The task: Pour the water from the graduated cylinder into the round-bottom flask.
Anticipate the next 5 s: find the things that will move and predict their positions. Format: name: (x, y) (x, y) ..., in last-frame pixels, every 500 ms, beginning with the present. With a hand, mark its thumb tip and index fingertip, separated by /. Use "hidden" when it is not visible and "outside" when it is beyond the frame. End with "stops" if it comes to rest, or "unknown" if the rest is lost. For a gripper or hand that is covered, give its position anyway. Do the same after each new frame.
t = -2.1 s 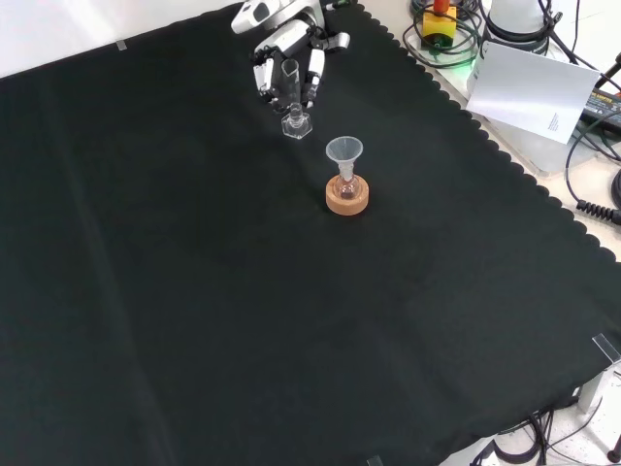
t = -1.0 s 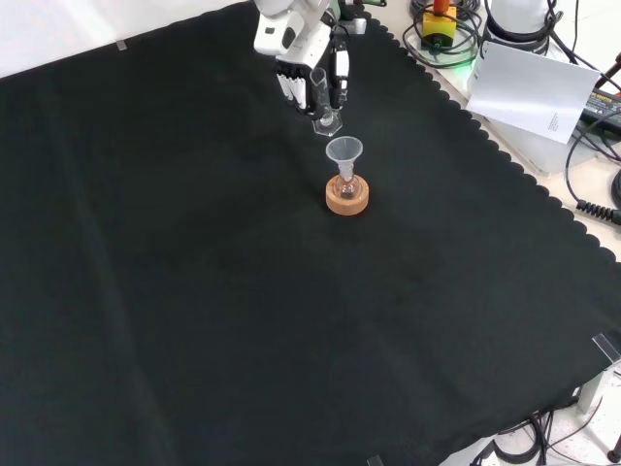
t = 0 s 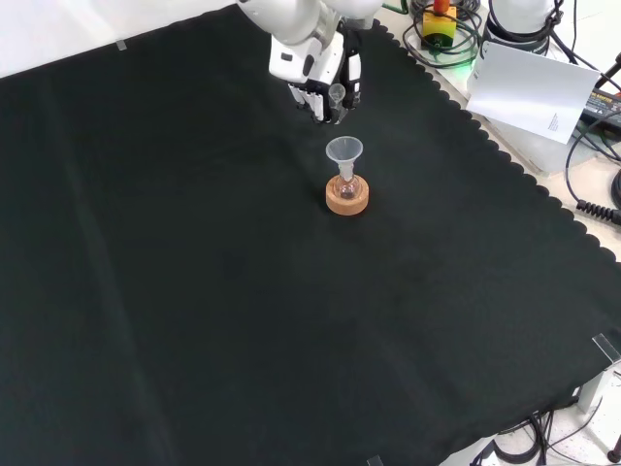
clear graduated cylinder: (336, 103) (343, 110) (347, 113) (346, 111) (347, 110) (348, 108) stops
white five-fingered robot hand: (350, 103)/(330, 116) (358, 107)/(336, 124) (361, 112)/(340, 127) (360, 109)/(339, 125) (360, 107)/(338, 124) (361, 106)/(338, 123) stops

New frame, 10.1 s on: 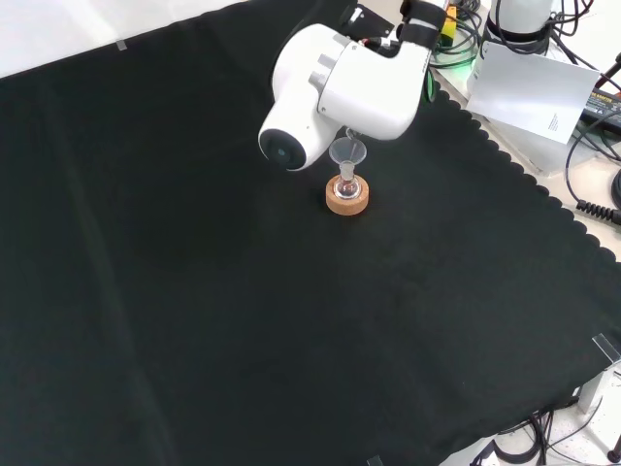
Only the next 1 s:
clear graduated cylinder: (354, 108) (347, 99) (343, 93)
white five-fingered robot hand: (366, 102)/(342, 118) (360, 94)/(337, 110) (356, 89)/(334, 105)

